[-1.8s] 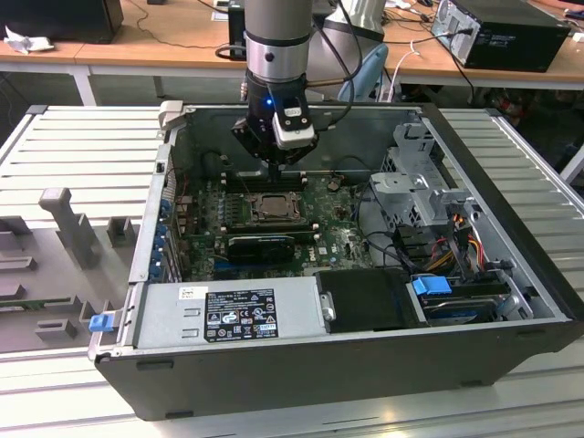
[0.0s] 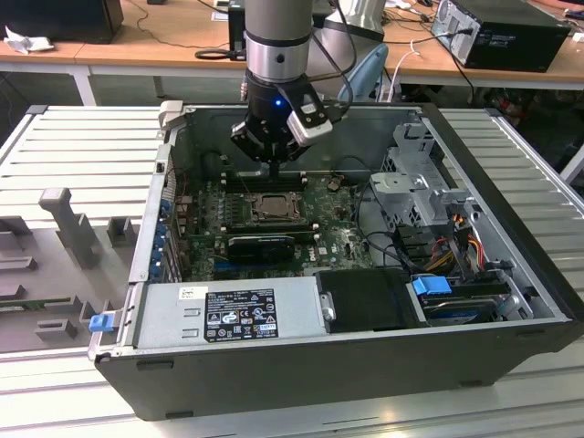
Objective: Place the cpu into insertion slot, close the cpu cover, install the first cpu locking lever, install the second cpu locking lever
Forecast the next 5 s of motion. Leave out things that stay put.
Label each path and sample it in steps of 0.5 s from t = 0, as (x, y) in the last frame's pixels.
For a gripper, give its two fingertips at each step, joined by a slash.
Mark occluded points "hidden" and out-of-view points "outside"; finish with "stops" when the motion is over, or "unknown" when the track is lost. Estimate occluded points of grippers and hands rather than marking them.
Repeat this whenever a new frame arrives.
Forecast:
gripper: (274, 181)/(273, 181) (268, 181)/(268, 181) (253, 181)/(253, 181) (239, 182)/(239, 182) (225, 181)/(225, 181) (225, 176)/(225, 176) (230, 174)/(230, 174) (232, 175)/(231, 175) (236, 174)/(236, 175) (242, 174)/(241, 174) (245, 174)/(245, 174)

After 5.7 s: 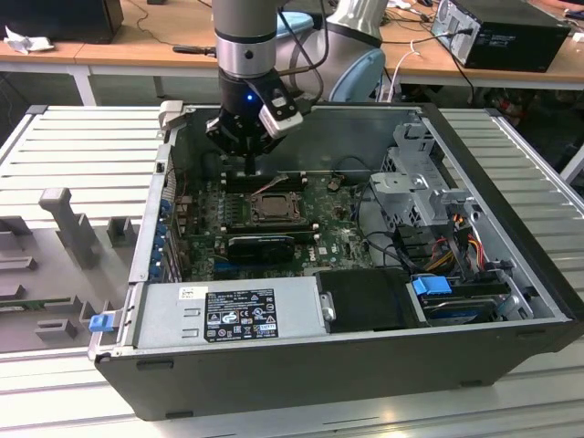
gripper: (250, 174)/(250, 174) (254, 174)/(254, 174) (262, 174)/(261, 174) (268, 174)/(267, 174) (271, 172)/(271, 172) (274, 174)/(273, 174) (276, 178)/(275, 178) (277, 179)/(277, 179) (279, 182)/(279, 182) (282, 186)/(281, 186) (283, 189)/(283, 189)

